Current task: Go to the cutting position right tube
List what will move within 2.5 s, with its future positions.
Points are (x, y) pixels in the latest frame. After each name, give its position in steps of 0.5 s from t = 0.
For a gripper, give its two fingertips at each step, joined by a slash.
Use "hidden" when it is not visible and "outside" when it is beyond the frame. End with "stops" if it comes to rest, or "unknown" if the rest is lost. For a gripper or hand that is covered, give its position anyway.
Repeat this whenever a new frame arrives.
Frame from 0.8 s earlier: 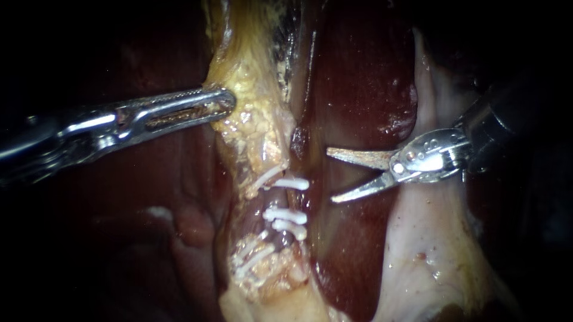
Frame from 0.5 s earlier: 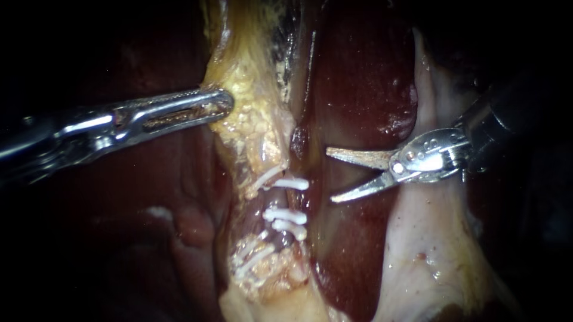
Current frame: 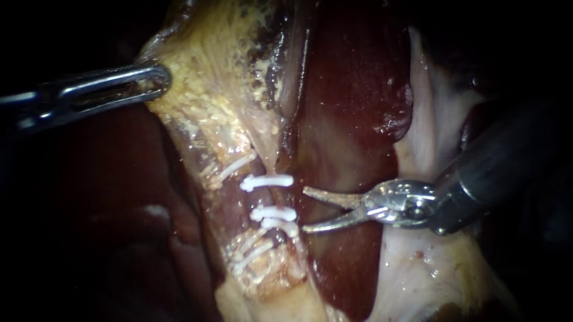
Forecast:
right gripper: (304, 190)/(302, 229) (282, 189)/(277, 221) (269, 196)/(268, 225) (252, 201)/(257, 233) (237, 202)/(246, 236) (231, 202)/(243, 236)

